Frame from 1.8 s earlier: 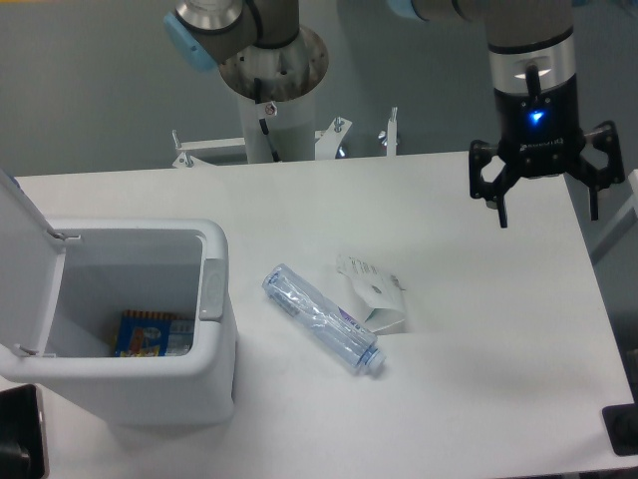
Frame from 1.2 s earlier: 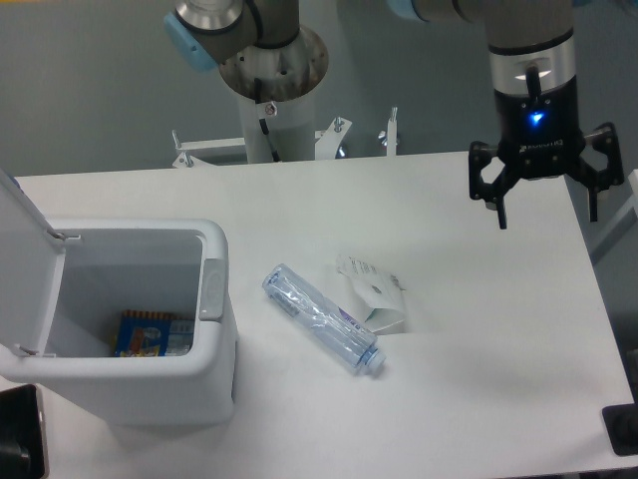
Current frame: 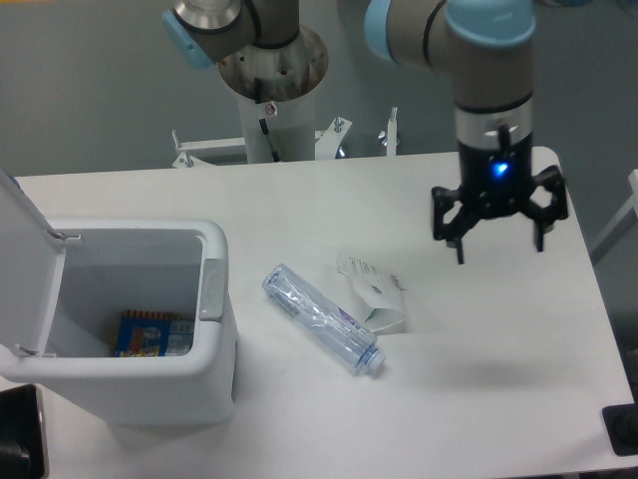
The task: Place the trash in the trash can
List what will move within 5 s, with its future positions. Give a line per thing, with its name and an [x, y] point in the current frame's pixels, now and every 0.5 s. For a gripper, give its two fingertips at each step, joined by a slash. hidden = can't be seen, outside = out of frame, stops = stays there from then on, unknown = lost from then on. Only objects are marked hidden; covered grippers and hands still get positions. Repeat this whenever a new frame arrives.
white plastic wrapper: [374, 292] [374, 292] [374, 292] [374, 292] [374, 292] [377, 292] [389, 286] [402, 280] [435, 279] [477, 293] [429, 298]
gripper: [538, 247]/[466, 259] [461, 267]/[398, 270] [416, 287]/[359, 284] [395, 291]/[341, 288] [397, 293]/[344, 292] [408, 298]/[356, 300] [399, 295]/[387, 296] [405, 292]/[405, 292] [449, 279]/[449, 279] [499, 306]/[499, 306] [473, 303]/[473, 303]

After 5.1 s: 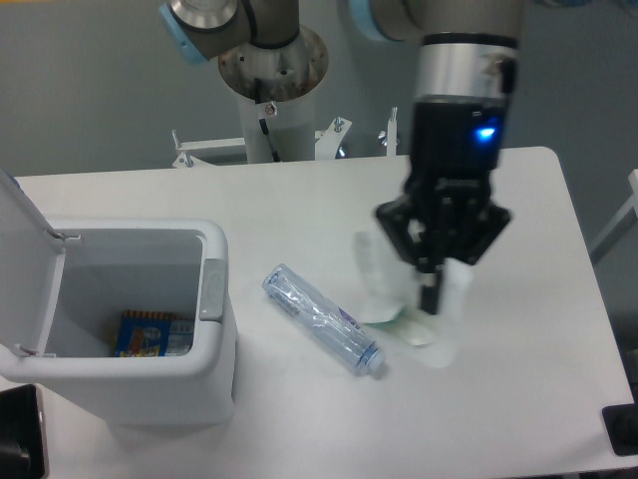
white plastic wrapper: [413, 298] [224, 305] [141, 297] [100, 296] [101, 316] [137, 332] [146, 335] stops
gripper: [440, 307]/[440, 307] [253, 317]/[253, 317] [161, 297]/[161, 297] [119, 297]/[119, 297] [148, 302]/[84, 283] [264, 300]/[184, 288] [396, 292]/[331, 299] [425, 319]/[372, 341] [413, 336]/[368, 365] [420, 340]/[378, 374] [412, 339]/[372, 372]

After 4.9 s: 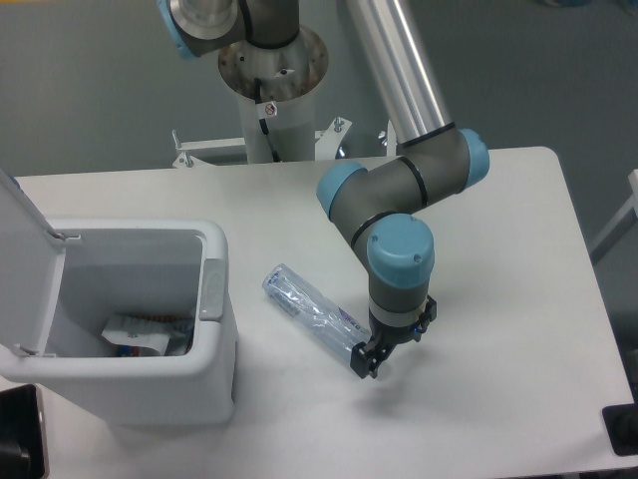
clear plastic bottle: [323, 318] [323, 318] [323, 318] [323, 318] [323, 317] [326, 317] [338, 324] [393, 339] [432, 352] [418, 322] [341, 295]
gripper: [412, 337]/[372, 370] [412, 341]/[373, 375] [408, 344]/[372, 379] [396, 354]/[371, 377] [387, 358]/[369, 374] [385, 360]/[372, 372] [401, 372]/[391, 382] [474, 377]/[463, 389] [552, 393]/[539, 406] [525, 349]/[507, 355] [467, 309]/[445, 312]

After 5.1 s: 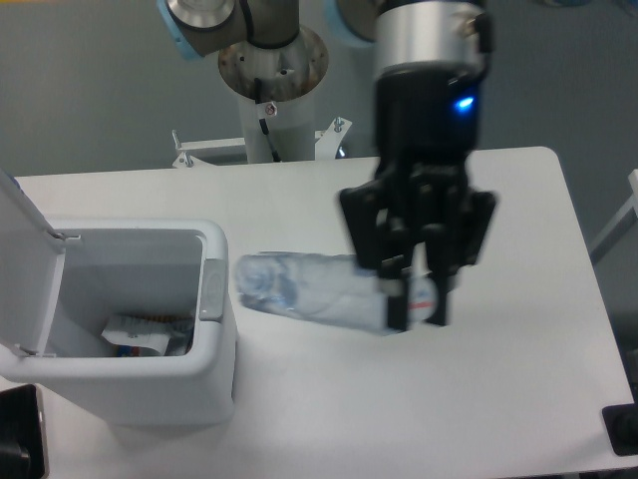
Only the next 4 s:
white plastic wrapper: [146, 335] [146, 335] [146, 335] [146, 335] [138, 341] [133, 343] stops
clear plastic bottle: [332, 292] [187, 308] [159, 312] [128, 315] [136, 330] [142, 332] stops
gripper: [436, 316]/[413, 319] [251, 362]/[227, 363] [197, 370]/[172, 370] [139, 367]/[111, 364] [167, 359]/[77, 346] [275, 345]/[179, 338] [482, 314]/[387, 318] [576, 258]/[483, 271] [568, 212]/[487, 207]

